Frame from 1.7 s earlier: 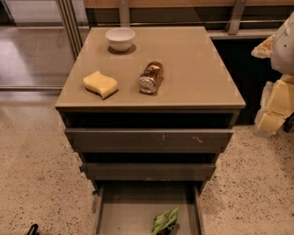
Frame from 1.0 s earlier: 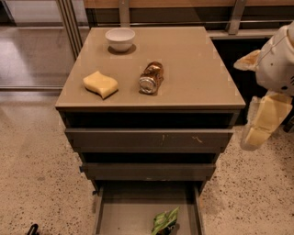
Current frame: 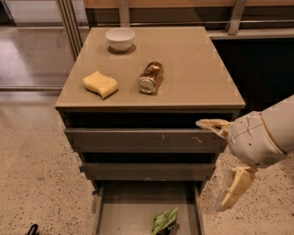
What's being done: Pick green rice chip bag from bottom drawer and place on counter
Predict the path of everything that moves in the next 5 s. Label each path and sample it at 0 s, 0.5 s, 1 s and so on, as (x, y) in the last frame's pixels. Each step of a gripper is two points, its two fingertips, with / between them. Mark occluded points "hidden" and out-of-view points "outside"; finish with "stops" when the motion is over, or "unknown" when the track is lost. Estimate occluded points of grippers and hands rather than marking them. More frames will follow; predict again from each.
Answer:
robot gripper: (196, 123)/(218, 210) (194, 147)/(209, 222) (192, 171)/(200, 233) (187, 186)/(198, 233) (188, 190)/(198, 233) (186, 191)/(193, 233) (183, 192)/(189, 233) (182, 194)/(187, 233) (186, 196)/(189, 233) (185, 195)/(187, 233) (185, 193)/(185, 233)

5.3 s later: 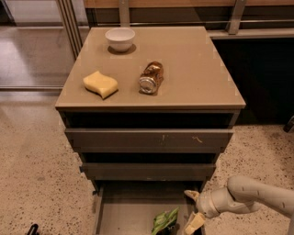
robot gripper: (184, 192)/(184, 233) (186, 195)/(185, 233) (180, 193)/(181, 233) (175, 190)/(175, 230) (172, 190)/(173, 229) (171, 192)/(172, 229) (172, 194)/(173, 230) (169, 202)/(170, 225) (168, 207)/(169, 220) (168, 211)/(169, 218) (168, 210)/(169, 216)

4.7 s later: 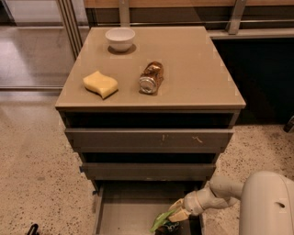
green rice chip bag: (166, 222) (166, 221) (166, 216) (168, 209) (171, 202) (174, 195) (181, 178) (190, 155) (197, 139) (199, 128) (199, 124)
robot gripper: (169, 211)/(169, 218) (168, 209)/(168, 216) (168, 204)/(169, 211) (170, 198)/(170, 205) (173, 192)/(173, 198) (176, 185)/(177, 192) (184, 168)/(184, 176) (194, 146)/(194, 155) (201, 129)/(201, 139) (205, 118)/(204, 128) (205, 113)/(204, 124)

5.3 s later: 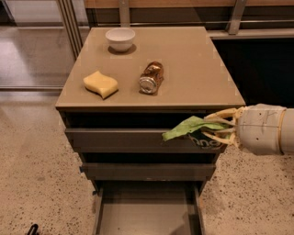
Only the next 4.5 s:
green rice chip bag: (198, 132) (201, 126) (207, 102) (207, 83) (198, 69) (189, 63) (185, 63) (189, 67) (188, 68) (187, 69)
robot gripper: (204, 120)/(202, 130) (207, 113)/(206, 124) (215, 86)/(212, 97) (214, 65)/(211, 77) (204, 49)/(201, 60) (191, 44)/(189, 54) (187, 43)/(186, 52) (191, 46)/(190, 56) stops

